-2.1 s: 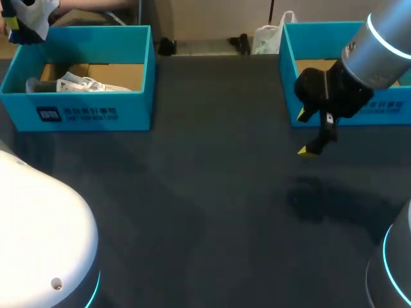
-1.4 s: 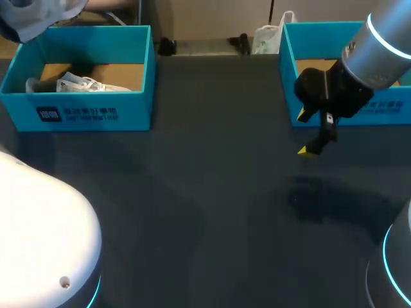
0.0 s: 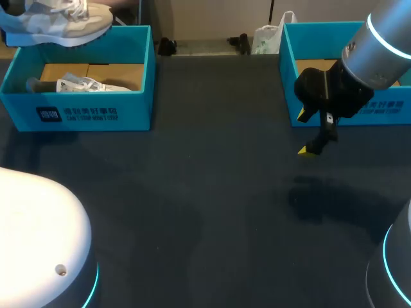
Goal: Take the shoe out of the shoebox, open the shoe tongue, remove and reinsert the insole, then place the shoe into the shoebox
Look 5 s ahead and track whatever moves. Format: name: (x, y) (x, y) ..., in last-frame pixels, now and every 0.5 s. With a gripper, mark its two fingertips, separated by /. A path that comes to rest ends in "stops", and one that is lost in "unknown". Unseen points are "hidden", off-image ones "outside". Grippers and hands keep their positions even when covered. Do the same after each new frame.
beige and white sneaker: (55, 20) (63, 24) (72, 37) (81, 49) (87, 56) (91, 61) (93, 64) stops
robot's left gripper: outside (10, 19)/(5, 18) (23, 33)/(18, 31) (32, 43)/(28, 42) (40, 50)/(36, 49) (45, 56)/(41, 55) (47, 60)/(43, 59) (52, 63)/(41, 59) (58, 57)/(34, 50) (51, 43)/(27, 39) (32, 33)/(6, 31)

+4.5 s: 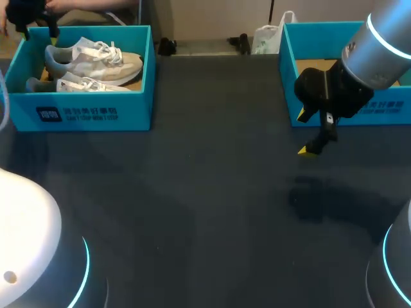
robot's left gripper: (51, 43)/(27, 39) (32, 33)/(6, 31) (24, 47)/outside (22, 63)/outside (31, 71)/(2, 67) (33, 71)/(1, 66) (36, 76)/(7, 73) (34, 81)/(19, 79) (36, 86)/(22, 85) (38, 92)/(24, 91) (33, 94)/(28, 93)

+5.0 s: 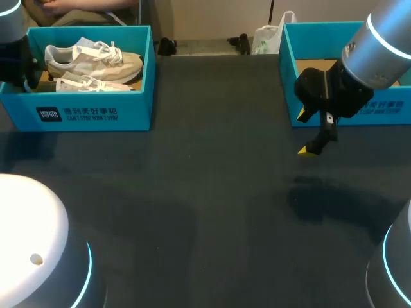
white sneaker with black N logo: (78, 93) (74, 84) (69, 75) (65, 63) (61, 48) (63, 42) (67, 44) (86, 59) (107, 73) (132, 102) (156, 131)
robot's left gripper: (33, 94)/(28, 93) (29, 89)/(26, 88) (20, 73)/(16, 72) (10, 55)/(6, 54) (5, 37)/(1, 36) (3, 32)/outside (11, 37)/(8, 36) (29, 48)/(25, 47) (47, 62)/(42, 61) (66, 84)/(61, 83) (90, 117)/(86, 115)

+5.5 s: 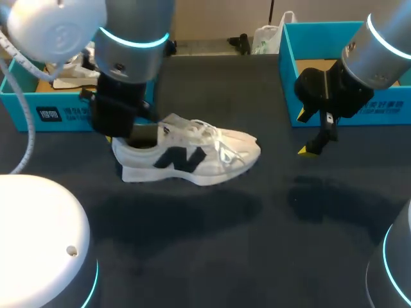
white sneaker with black N logo: (185, 153) (207, 166) (211, 176) (209, 188) (205, 203) stops
robot's left gripper: (118, 141)/(113, 140) (142, 155)/(138, 154) (150, 167)/(146, 166) (150, 180)/(146, 179) (149, 195)/(145, 194) (159, 197)/(141, 193) (166, 178)/(129, 176) (157, 167)/(119, 172) (137, 153)/(101, 162) (122, 138)/(90, 153) (101, 143)/(71, 164)

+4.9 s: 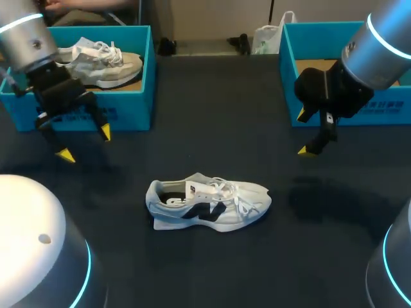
robot's left gripper: (105, 142)/(75, 162) (86, 148)/(62, 172) (68, 154)/(48, 182) (62, 163)/(45, 193) (62, 164)/(45, 193) (61, 159)/(46, 189) (67, 171)/(58, 201) (90, 179)/(84, 208) (112, 183)/(106, 212) (125, 188)/(119, 218) (125, 189)/(119, 218)

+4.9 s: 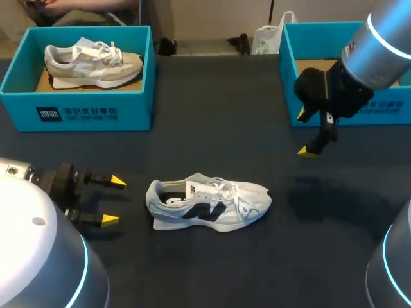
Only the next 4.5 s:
robot's left gripper: (124, 189)/(119, 218) (125, 190)/(120, 219) (143, 188)/(138, 217) (154, 192)/(151, 221) (164, 194)/(161, 223) (168, 195)/(167, 224) stops
robot's right gripper: (303, 154)/(301, 124) (303, 154)/(301, 124) (303, 154)/(301, 124) (303, 154)/(301, 124) (303, 154)/(301, 124) (303, 154)/(301, 124) (303, 154)/(301, 124) (303, 154)/(301, 124) (275, 151)/(287, 124) (238, 151)/(267, 134)

